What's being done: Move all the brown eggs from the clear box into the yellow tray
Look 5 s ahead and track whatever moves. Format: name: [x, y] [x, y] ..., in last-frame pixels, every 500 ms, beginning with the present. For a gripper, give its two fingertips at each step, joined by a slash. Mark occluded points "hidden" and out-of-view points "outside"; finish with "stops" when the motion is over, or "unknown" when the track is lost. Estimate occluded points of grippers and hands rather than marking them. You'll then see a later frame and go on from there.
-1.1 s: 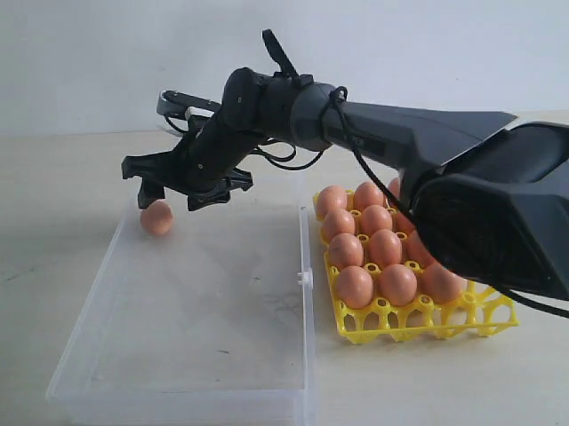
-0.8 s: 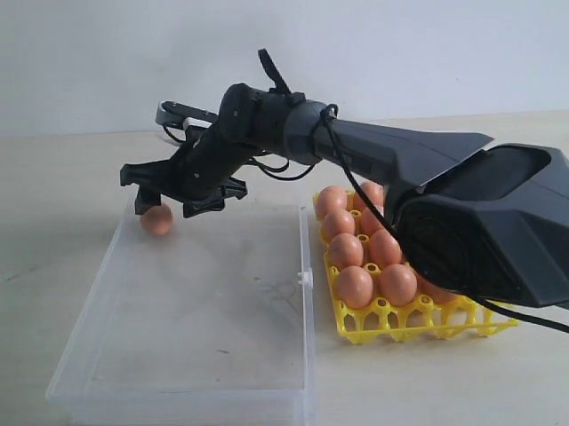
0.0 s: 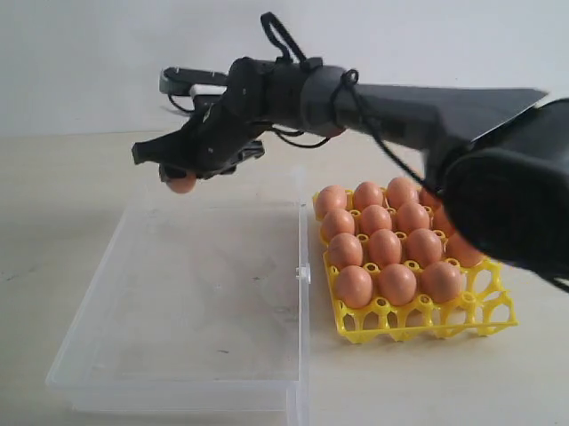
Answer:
brown egg: [181, 178] hidden [466, 235] [499, 255] [475, 252] hidden [482, 278] stops
robot's right gripper: [163, 177]/[198, 175] [314, 150]/[352, 141] [444, 247]/[489, 245] [477, 262]/[523, 265] [457, 252]/[502, 255] [457, 254]/[518, 259] [526, 133]/[527, 133] outside outside outside outside

